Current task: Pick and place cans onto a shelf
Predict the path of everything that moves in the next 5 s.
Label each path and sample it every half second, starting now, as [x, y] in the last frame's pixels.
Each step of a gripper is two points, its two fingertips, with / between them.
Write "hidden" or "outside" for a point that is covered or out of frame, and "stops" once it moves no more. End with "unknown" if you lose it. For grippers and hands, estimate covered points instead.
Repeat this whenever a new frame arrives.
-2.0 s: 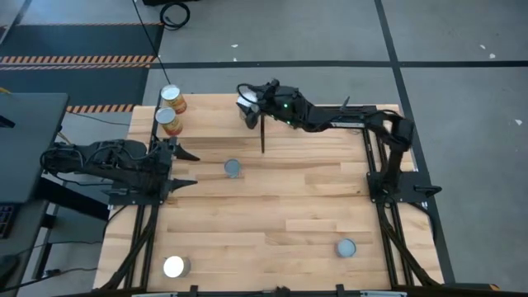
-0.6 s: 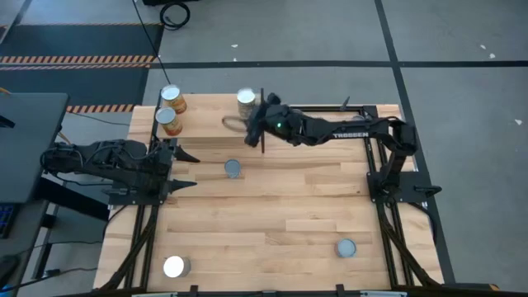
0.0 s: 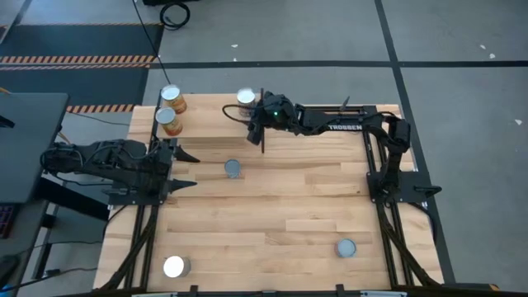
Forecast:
robot's left gripper: [201, 163]/[198, 184] [201, 163]/[198, 184] [200, 163]/[198, 184] [200, 163]/[198, 184] [200, 163]/[198, 184] [200, 163]/[198, 184] [200, 163]/[198, 184] [200, 163]/[198, 184] [200, 163]/[198, 184] [200, 163]/[198, 184] [209, 187]/[202, 206]
robot's right gripper: [240, 122]/[245, 110] [242, 113]/[248, 102] [257, 112]/[264, 99] [307, 135]/[316, 125] [274, 183]/[281, 173] [267, 179]/[273, 176] [268, 162]/[275, 160] [267, 160]/[274, 157] [264, 166]/[271, 161] [256, 185]/[260, 172] [257, 201]/[258, 182]

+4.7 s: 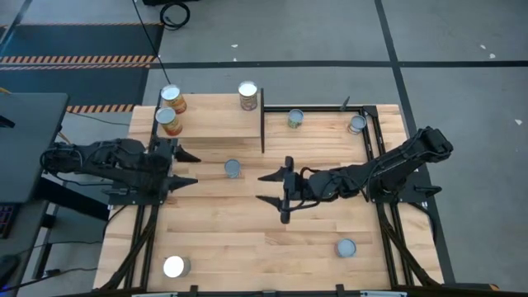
tall can with pale label: [177, 266] [177, 266] [177, 266] [194, 255] [212, 244] [229, 233] [238, 233] [247, 233] [257, 233] [252, 167] [248, 133]
robot's left gripper: [202, 162]/[199, 181] [205, 214]/[199, 232] [147, 259]/[151, 280] [156, 256]/[156, 279] [205, 231]/[206, 250] [226, 222]/[228, 240] [245, 225]/[247, 242] [253, 222]/[256, 240] [251, 225]/[253, 243] [213, 199]/[217, 219] [203, 176]/[208, 196]
robot's right gripper: [256, 196]/[258, 179] [259, 203]/[260, 184] [259, 197]/[261, 180] [259, 196]/[261, 178] [265, 211]/[264, 194] [259, 225]/[256, 205] [259, 244]/[251, 221] [256, 242]/[249, 220] [258, 241]/[253, 222] [249, 175]/[251, 155] [240, 132]/[246, 115]

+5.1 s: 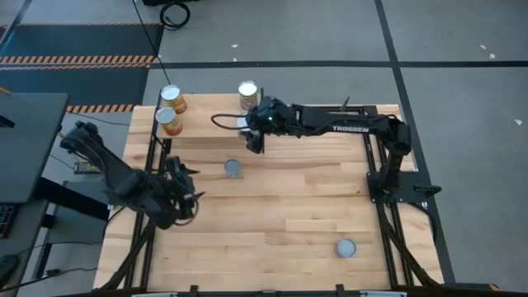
robot's left gripper: [200, 172]/[205, 191] [193, 160]/[199, 179] [194, 160]/[199, 180] [193, 162]/[199, 182] [194, 165]/[198, 185] [193, 167]/[198, 187] [208, 176]/[215, 192] [215, 172]/[224, 185] [222, 175]/[231, 186] [225, 175]/[232, 184] [224, 164]/[234, 178]
robot's right gripper: [241, 132]/[248, 116] [240, 129]/[248, 113] [238, 123]/[248, 104] [249, 117]/[260, 100] [248, 130]/[256, 121] [249, 122]/[257, 113] [267, 174]/[271, 162] [282, 191]/[286, 178] [279, 187]/[285, 168] [280, 180]/[286, 161] [280, 178]/[285, 159]

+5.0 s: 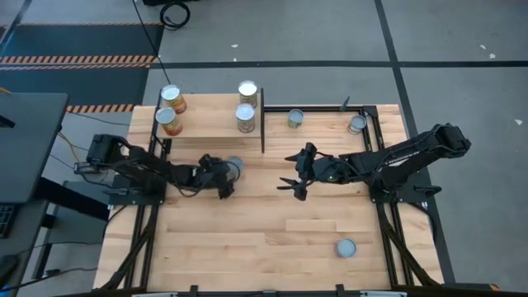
small can with colourful label: [234, 166] hidden hidden hidden [217, 141] [221, 125] [224, 120] stops
robot's left gripper: [224, 164]/[234, 178] [237, 157]/[247, 171] [240, 155]/[249, 168] [239, 169]/[246, 182] [214, 129]/[223, 142] [220, 107]/[227, 120] [224, 110]/[231, 124] [222, 108]/[230, 125] [219, 105]/[228, 123] [228, 139]/[228, 162] [226, 151]/[226, 175]
robot's right gripper: [280, 178]/[285, 159] [280, 179]/[285, 161] [280, 180]/[285, 161] [282, 181]/[286, 162] [293, 181]/[295, 160] [294, 176]/[295, 156] [294, 175]/[294, 155] [294, 176]/[294, 155] [300, 181]/[301, 162] [327, 151]/[341, 140] [339, 122]/[356, 125]

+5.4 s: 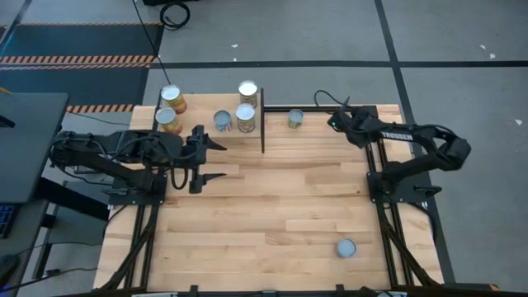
small can with reddish label: hidden hidden hidden hidden hidden hidden [356, 115] hidden [316, 153] [310, 166] [306, 174]
robot's left gripper: [227, 150]/[226, 174] [226, 151]/[226, 175] [226, 151]/[225, 175] [225, 151]/[225, 175] [225, 152]/[224, 175] [224, 152]/[224, 176] [224, 152]/[223, 176] [224, 152]/[223, 176] [221, 153]/[221, 177] [217, 167]/[214, 191] [217, 172]/[213, 196]
robot's right gripper: [348, 119]/[363, 125] [349, 117]/[363, 125] [346, 119]/[361, 125] [347, 125]/[365, 129] [348, 125]/[364, 127] [348, 116]/[358, 121] [351, 121]/[356, 123] [355, 125]/[355, 125] [331, 146]/[331, 146] [316, 170]/[316, 170] [312, 163]/[314, 163]

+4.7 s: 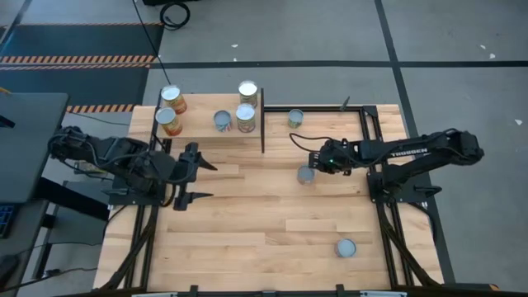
small can with reddish label: [306, 174] [306, 174] [307, 174] [307, 174] [308, 173] [308, 172] [303, 167] [268, 178] hidden [237, 206] [237, 206]
robot's left gripper: [217, 170]/[214, 195] [216, 173]/[214, 197] [216, 157]/[219, 181] [216, 145]/[221, 168] [215, 146]/[219, 169] [215, 152]/[217, 175] [215, 151]/[217, 175] [204, 161]/[206, 184] [187, 163]/[191, 184] [192, 162]/[196, 183] [206, 180]/[210, 200]
robot's right gripper: [316, 167]/[316, 167] [309, 161]/[313, 158] [305, 174]/[312, 159] [300, 173]/[314, 159] [296, 172]/[313, 163] [301, 178]/[319, 172] [294, 175]/[306, 168] [267, 186]/[271, 171] [244, 211]/[242, 195] [237, 217]/[234, 198] [259, 214]/[257, 193]

